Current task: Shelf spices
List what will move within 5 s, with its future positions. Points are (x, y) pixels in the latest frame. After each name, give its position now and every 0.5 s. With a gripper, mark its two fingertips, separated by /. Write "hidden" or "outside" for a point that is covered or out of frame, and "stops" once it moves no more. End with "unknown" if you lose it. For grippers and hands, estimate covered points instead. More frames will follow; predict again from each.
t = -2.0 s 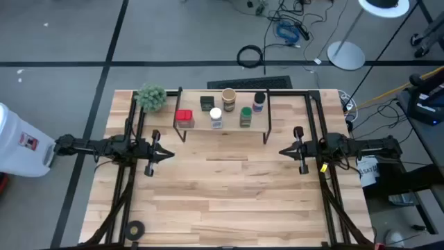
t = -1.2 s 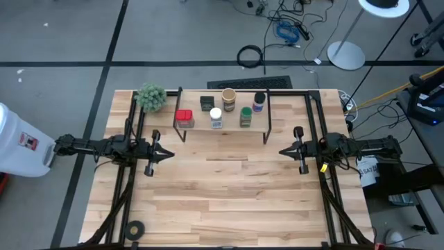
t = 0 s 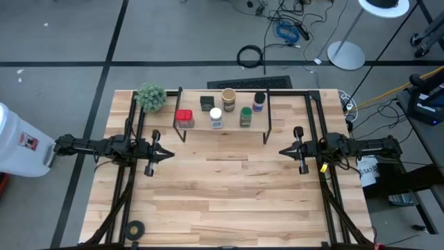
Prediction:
robot's right gripper: (279, 152)/(279, 152) (279, 152)/(279, 152) (279, 152)/(279, 152) (279, 152)/(279, 152) (279, 152)/(279, 152) (279, 152)/(279, 152) (279, 152)/(279, 152) (279, 152)/(279, 152) (279, 151)/(279, 151) (286, 136)/(286, 136) (293, 121)/(293, 121)

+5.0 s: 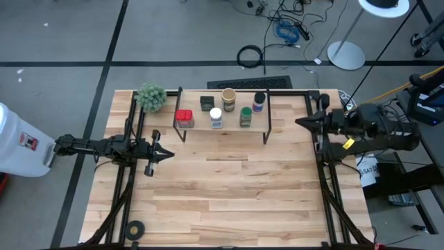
robot's left gripper: (175, 155)/(175, 156) (175, 155)/(175, 156) (172, 147)/(172, 149) (152, 117)/(152, 119) (161, 110)/(161, 112) (186, 129)/(186, 131) (194, 131)/(194, 133) stops
robot's right gripper: (293, 121)/(293, 121) (295, 113)/(295, 113) (281, 118)/(281, 118) (271, 121)/(271, 121) (266, 123)/(266, 123) (265, 122)/(265, 122) (262, 107)/(264, 101) (260, 99)/(261, 87) (259, 100)/(261, 86) (258, 100)/(259, 88) (258, 103)/(259, 91)

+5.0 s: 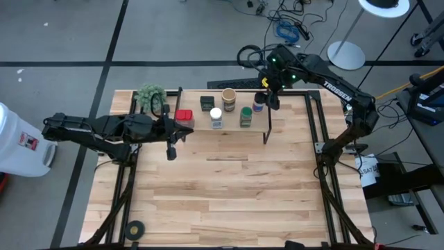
purple spice bottle with black cap: (259, 102) (259, 102) (259, 103) (261, 104) (267, 109) (275, 132) (273, 152) (269, 171) (268, 174) stops
robot's right gripper: (258, 103)/(259, 91) (257, 106)/(258, 94) (258, 104)/(259, 97) (260, 105)/(261, 98) (267, 112)/(268, 103) (276, 133)/(276, 124) (273, 154)/(274, 144) (267, 175)/(268, 165) (267, 175)/(269, 165) (266, 176)/(268, 167) (266, 179)/(267, 170)

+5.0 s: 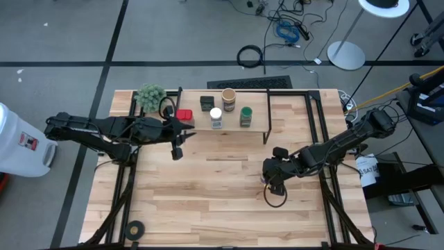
robot's left gripper: (195, 127)/(196, 133) (192, 127)/(194, 135) (181, 111)/(185, 124) (179, 108)/(182, 122) (180, 107)/(182, 121) (181, 104)/(183, 123) (185, 108)/(186, 126) (186, 109)/(187, 127) (186, 109)/(186, 126) stops
robot's right gripper: (266, 179)/(267, 170) (266, 181)/(267, 168) (264, 179)/(266, 165) (253, 170)/(256, 155) (247, 171)/(250, 155) stops

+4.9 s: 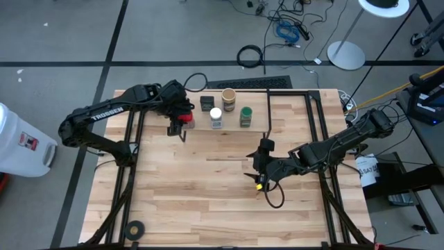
spice container with red lid: (185, 120) (187, 125) (195, 142) (204, 150) (213, 158) (221, 164) stops
robot's left gripper: (186, 112)/(186, 123) (188, 117)/(188, 128) (198, 134)/(196, 146) (217, 154)/(213, 167) (220, 156)/(219, 168) (222, 156)/(222, 168) (222, 156)/(222, 168) (222, 156)/(222, 168) (222, 156)/(222, 167) (222, 155)/(222, 168) (222, 153)/(221, 172)
robot's right gripper: (245, 173)/(247, 157) (244, 172)/(246, 157) (242, 173)/(244, 157) (233, 173)/(236, 157) (227, 174)/(231, 155) (225, 171)/(228, 153) (222, 170)/(224, 154) (222, 170)/(224, 154) (222, 168)/(224, 157) stops

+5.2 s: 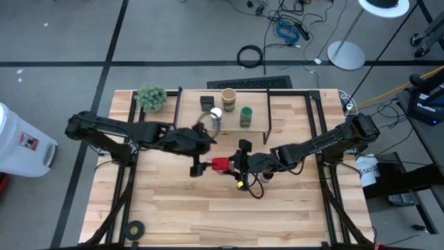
spice container with red lid: (222, 166) (245, 175) (262, 182) (268, 184) (274, 187) (279, 188) stops
robot's left gripper: (216, 142)/(217, 163) (195, 132)/(198, 154) (191, 136)/(194, 158) (193, 136)/(196, 158) (193, 136)/(196, 158) (193, 136)/(196, 158) (193, 136)/(196, 158) (194, 136)/(196, 158) (194, 136)/(196, 158) (196, 138)/(198, 160) (198, 140)/(200, 162)
robot's right gripper: (224, 171)/(224, 161) (243, 181)/(242, 170) (275, 195)/(272, 183) (282, 192)/(283, 183) (280, 193)/(283, 185) (279, 192)/(282, 184) (280, 193)/(283, 185) (280, 190)/(284, 182) (277, 187)/(282, 177) (276, 189)/(281, 178) (285, 193)/(290, 182)

